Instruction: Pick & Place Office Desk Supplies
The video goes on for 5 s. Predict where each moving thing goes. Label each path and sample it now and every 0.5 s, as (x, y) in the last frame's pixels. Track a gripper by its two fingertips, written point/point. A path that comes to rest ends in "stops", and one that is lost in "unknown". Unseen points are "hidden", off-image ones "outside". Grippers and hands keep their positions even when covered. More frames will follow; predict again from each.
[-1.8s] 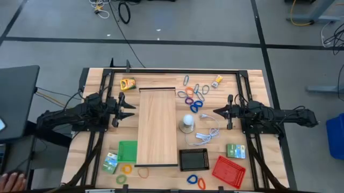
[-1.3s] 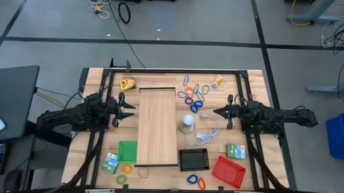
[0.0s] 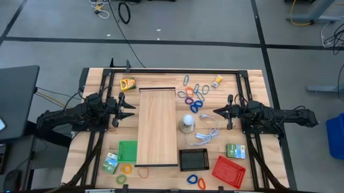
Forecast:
robot's left gripper: (136, 108)/(135, 114) (136, 108)/(135, 114) (135, 106)/(134, 112) (135, 106)/(134, 112) (136, 103)/(136, 110) (138, 99)/(138, 109) stops
robot's right gripper: (213, 111)/(213, 111) (213, 111)/(213, 111) (213, 110)/(213, 109) (214, 109)/(214, 109) (213, 108)/(213, 105) (208, 107)/(211, 100) (205, 110)/(206, 102) (206, 103)/(207, 96) (206, 96)/(207, 91) stops

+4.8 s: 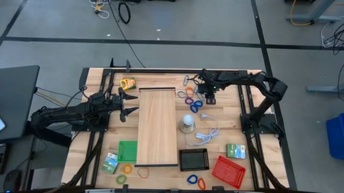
teal rubber band: hidden hidden hidden hidden hidden hidden (198, 144) (196, 155) (195, 158) (193, 159) (192, 159)
robot's right gripper: (205, 96)/(205, 91) (205, 98)/(205, 93) (205, 95)/(205, 94) (206, 98)/(206, 98) (209, 109)/(209, 109) (203, 130)/(203, 130) (197, 148)/(197, 148) (195, 157)/(195, 156) (195, 158)/(195, 156) (193, 144)/(193, 138) (199, 121)/(200, 116)

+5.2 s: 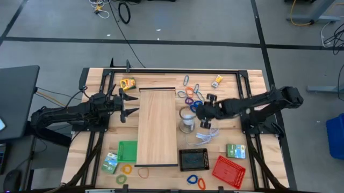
teal rubber band: (200, 96) (200, 96) (200, 96) (200, 96) (200, 96) (200, 96) hidden hidden hidden (199, 142) (198, 151)
robot's right gripper: (200, 112)/(202, 107) (199, 96)/(201, 91) (199, 94)/(201, 89) (201, 94)/(203, 90) (200, 98)/(202, 94) (202, 95)/(202, 95) (205, 96)/(205, 96) (208, 104)/(208, 104) (204, 129)/(204, 129) (199, 146)/(199, 146) (196, 157)/(196, 157)

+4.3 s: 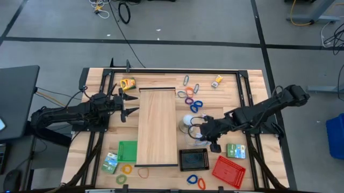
teal rubber band: (200, 139) (198, 147) (197, 156) (196, 160) stops
robot's right gripper: (200, 141)/(200, 141) (196, 155)/(196, 155) (196, 158)/(196, 156) (194, 155)/(194, 150) (200, 123)/(201, 118) (201, 99)/(202, 92) (198, 90)/(199, 84) (197, 95)/(197, 90) (194, 94)/(195, 89) (195, 95)/(195, 90) (195, 93)/(195, 93)

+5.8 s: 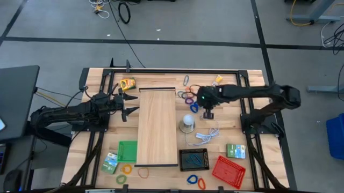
teal rubber band: hidden hidden (199, 143) (195, 157) (193, 159) stops
robot's right gripper: (203, 106)/(203, 106) (204, 127)/(204, 127) (200, 146)/(200, 146) (197, 159)/(197, 159) (196, 160)/(196, 157) (190, 150)/(189, 144) (199, 121)/(200, 115) (196, 97)/(197, 91) (195, 86)/(196, 81) (191, 87)/(192, 81) (191, 92)/(192, 87)

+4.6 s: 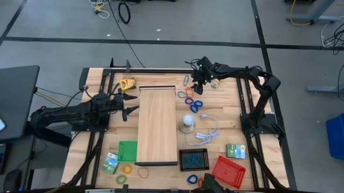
orange rubber band: (189, 91) (189, 91) (189, 91) (189, 90) hidden hidden hidden hidden (196, 158) hidden hidden
robot's right gripper: (191, 88)/(192, 82) (191, 94)/(192, 88) (191, 96)/(192, 91) (192, 94)/(192, 92) (191, 93)/(191, 93) (194, 88)/(194, 88) (202, 103)/(202, 103) (204, 132)/(204, 132) (199, 154)/(199, 154) (197, 162)/(197, 161) (195, 162)/(194, 156)

